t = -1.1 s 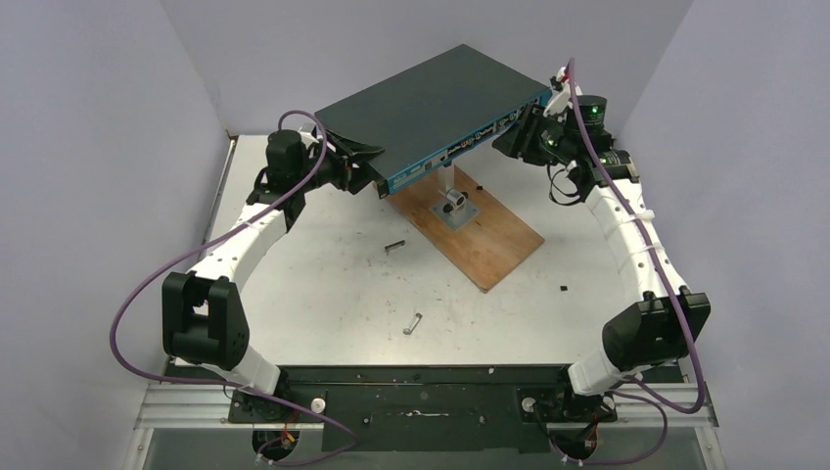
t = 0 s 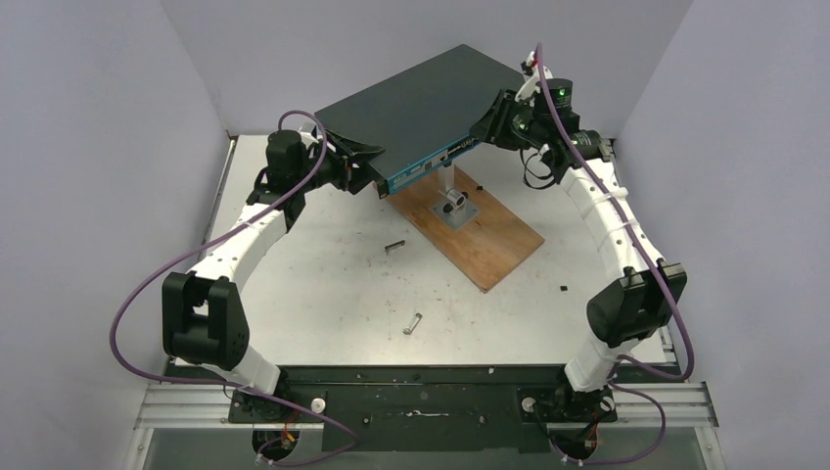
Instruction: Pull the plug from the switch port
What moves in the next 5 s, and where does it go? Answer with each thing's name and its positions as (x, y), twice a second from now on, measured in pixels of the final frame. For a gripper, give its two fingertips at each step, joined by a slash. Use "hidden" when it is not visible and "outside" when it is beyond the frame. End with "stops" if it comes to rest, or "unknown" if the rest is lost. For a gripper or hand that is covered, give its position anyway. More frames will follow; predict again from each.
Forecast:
robot's right gripper: (473, 130)/(481, 132) (479, 134)/(489, 136) (476, 132)/(485, 134) (475, 132)/(480, 132) (473, 131)/(478, 130) (474, 131)/(475, 131) (473, 134)/(473, 134) (472, 135)/(473, 135) (462, 197)/(462, 197) (487, 161)/(507, 156) (481, 147)/(511, 142)

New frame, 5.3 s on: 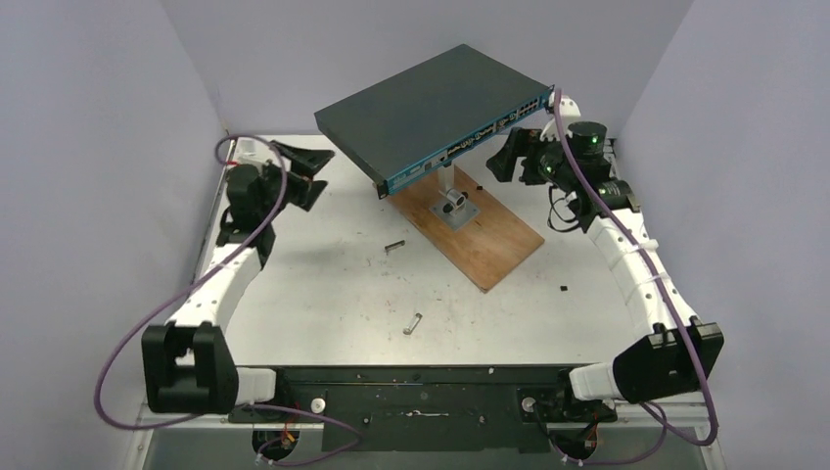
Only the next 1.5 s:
robot's left gripper: (324, 179)/(330, 153) (248, 261)/(274, 239) (262, 255)/(296, 247) (278, 244)/(312, 241)
robot's right gripper: (489, 161)/(520, 161) (547, 251)/(580, 264) (549, 243)/(581, 254) (542, 237)/(575, 243)

